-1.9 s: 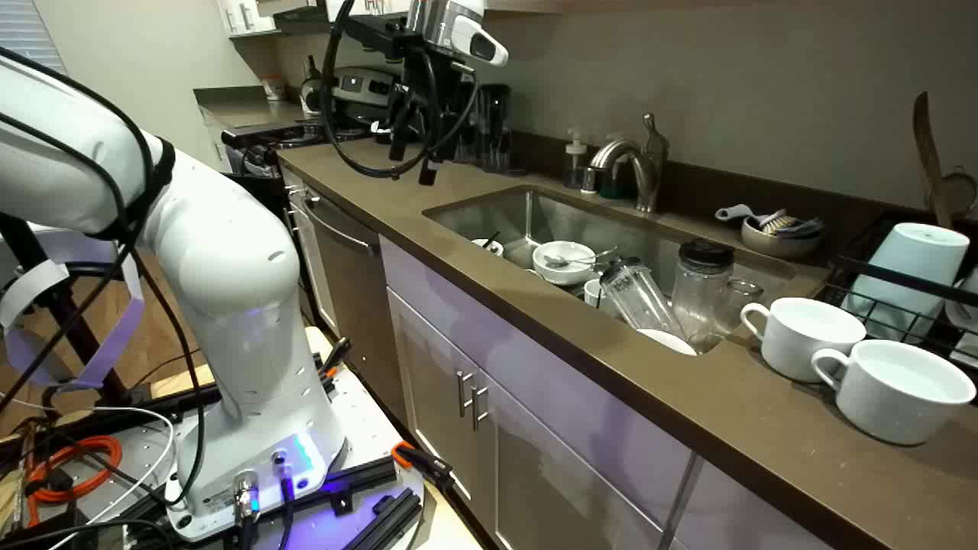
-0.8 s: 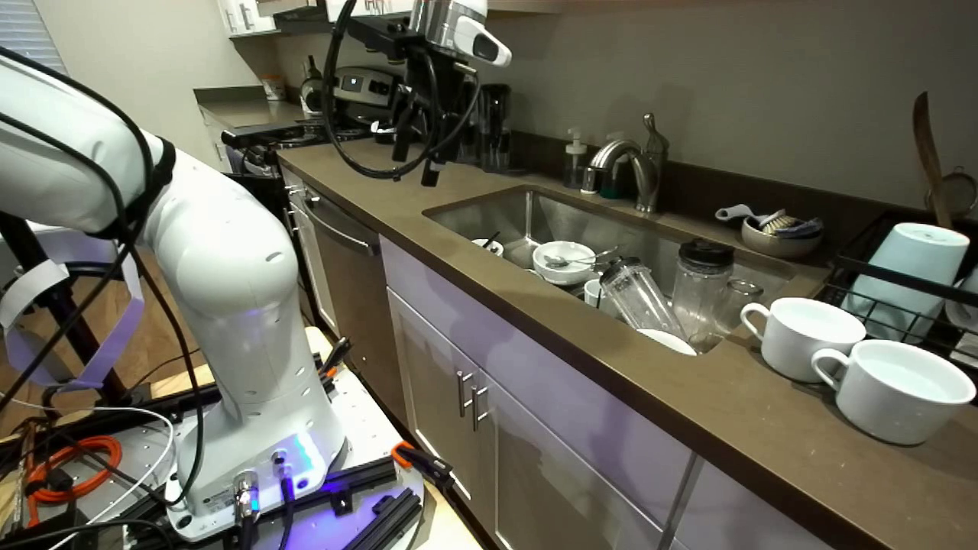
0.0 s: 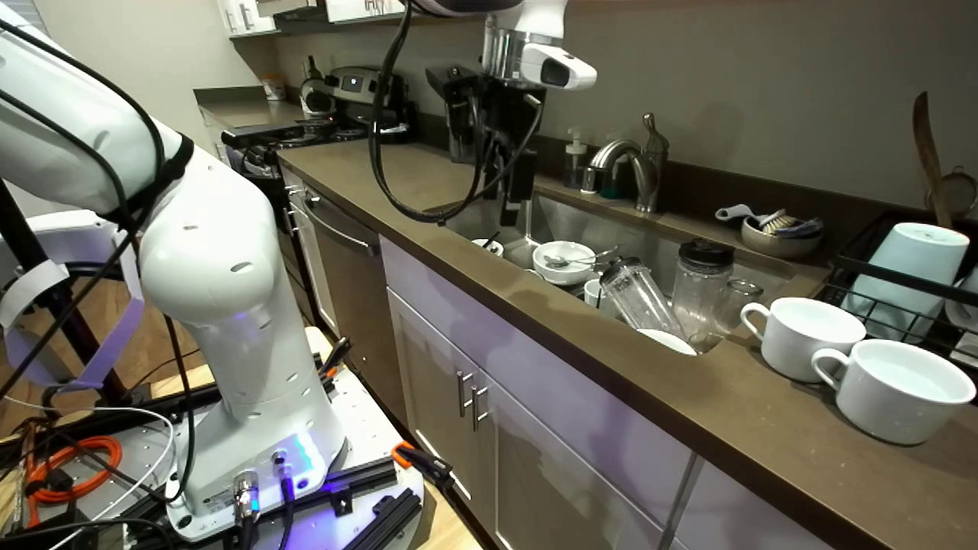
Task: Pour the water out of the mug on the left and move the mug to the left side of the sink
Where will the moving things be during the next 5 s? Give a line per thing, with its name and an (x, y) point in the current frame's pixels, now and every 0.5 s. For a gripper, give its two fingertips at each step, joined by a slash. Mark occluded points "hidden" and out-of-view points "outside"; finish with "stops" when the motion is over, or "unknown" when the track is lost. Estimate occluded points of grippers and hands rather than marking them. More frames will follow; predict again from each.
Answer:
gripper: (507, 225)/(491, 202) (524, 245)/(516, 220) (544, 247)/(539, 221) (589, 283)/(594, 257) (640, 297)/(654, 271) (672, 299)/(695, 271) (683, 312)/(707, 285) (678, 321)/(698, 294) (692, 326)/(712, 295) (715, 338)/(735, 308) (723, 345)/(740, 317)

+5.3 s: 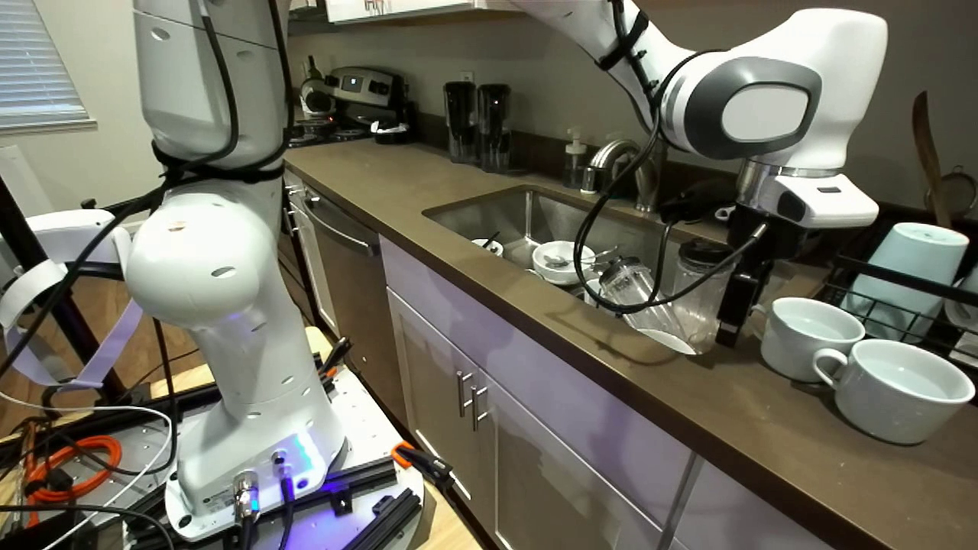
gripper: (725, 344)/(743, 316) (728, 345)/(745, 317) (734, 352)/(752, 326) (746, 351)/(762, 328) (763, 348)/(778, 326) (765, 347)/(779, 325) (764, 346)/(781, 321) (760, 346)/(776, 324) (757, 343)/(767, 329) (748, 341)/(760, 326) (739, 339)/(750, 325)

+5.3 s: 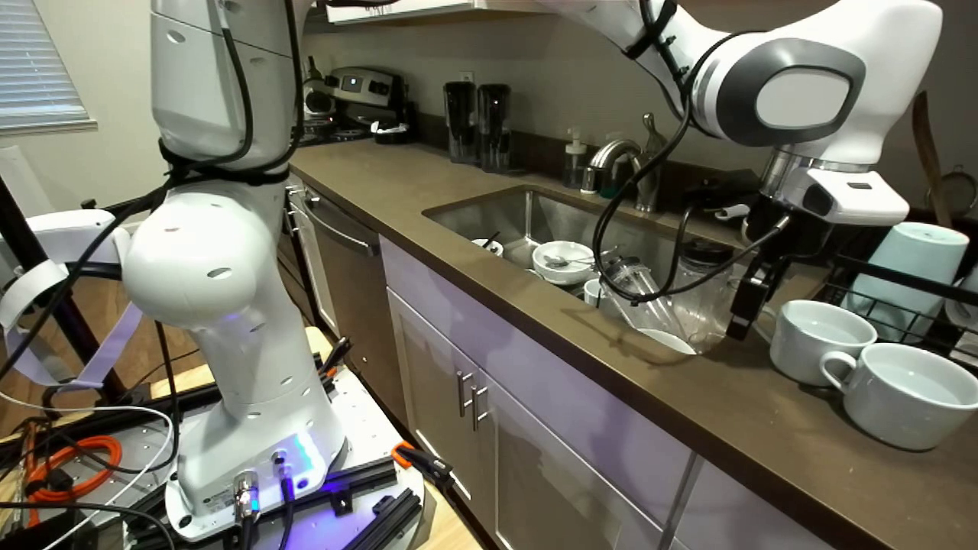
gripper: (736, 338)/(746, 325) (736, 337)/(747, 323) (742, 335)/(749, 321) (749, 331)/(751, 326) stops

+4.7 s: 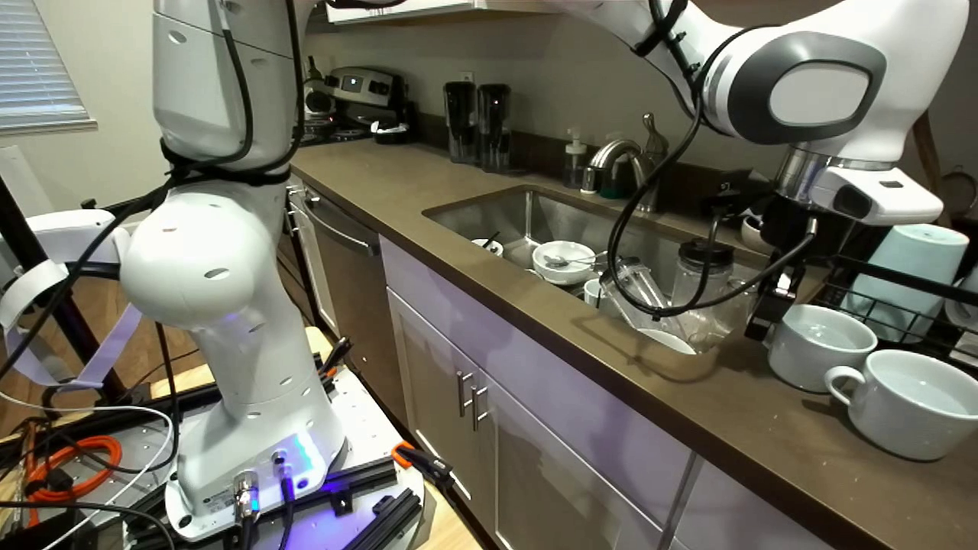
white mug: (818, 347) (808, 341) (789, 325) (754, 306) (726, 292) (726, 290) (707, 278) (683, 263) (647, 250) (613, 247) (600, 245)
gripper: (754, 338)/(756, 333) (747, 333)/(748, 328) (731, 318)/(732, 313) (699, 300)/(700, 295) (674, 289)/(674, 284) (674, 288)/(674, 282) (662, 285)/(662, 280) (644, 268)/(640, 264) (617, 257)/(610, 254) (593, 249)/(585, 247) (588, 250)/(579, 250)

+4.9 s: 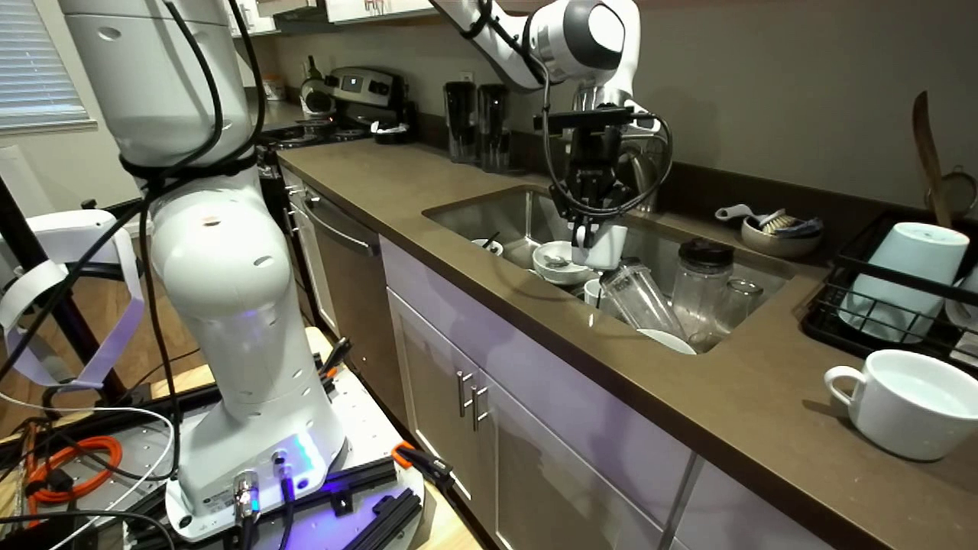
white mug: (599, 244) (601, 245) (601, 244) (607, 237) (626, 220) (646, 204) (653, 195) (653, 194) (649, 201) (630, 215) (595, 225)
gripper: (588, 248)/(579, 247) (588, 253)/(579, 252) (601, 239)/(591, 241) (610, 233)/(601, 237) (634, 212)/(626, 218) (653, 172)/(647, 179) (655, 158)/(649, 164) (654, 158)/(649, 164) (653, 162)/(647, 168) (638, 187)/(632, 192) (610, 199)/(603, 203)

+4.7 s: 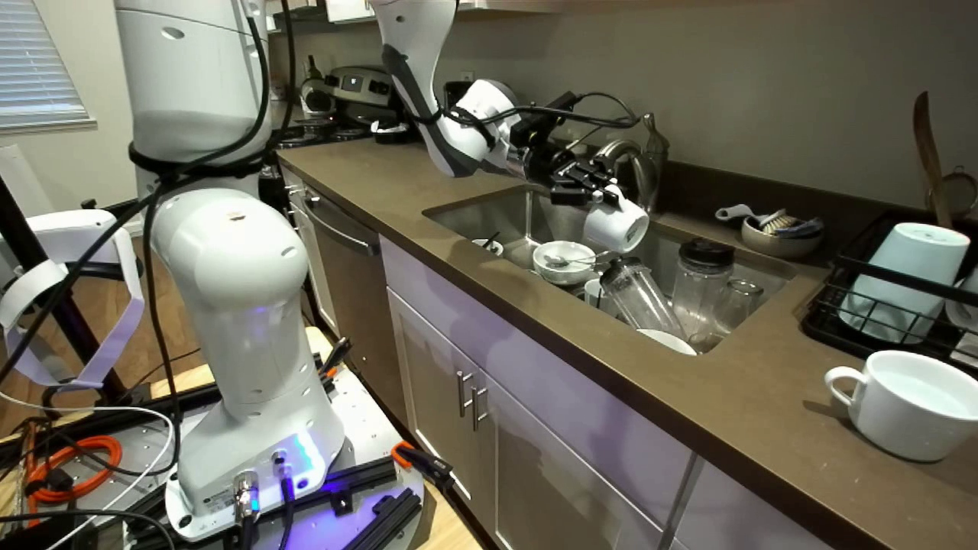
white mug: (616, 223) (577, 227) (549, 221) (523, 209) (495, 196) (467, 191) (453, 188) (441, 183) (431, 176) (423, 171) (416, 175)
gripper: (626, 193)/(620, 199) (595, 204)/(587, 208) (568, 209)/(561, 212) (542, 200)/(536, 203) (513, 186)/(508, 189) (485, 188)/(480, 190) (471, 188)/(466, 189) (460, 179)/(455, 181) (449, 174)/(444, 176) (441, 174)/(436, 176) (432, 182)/(427, 184)

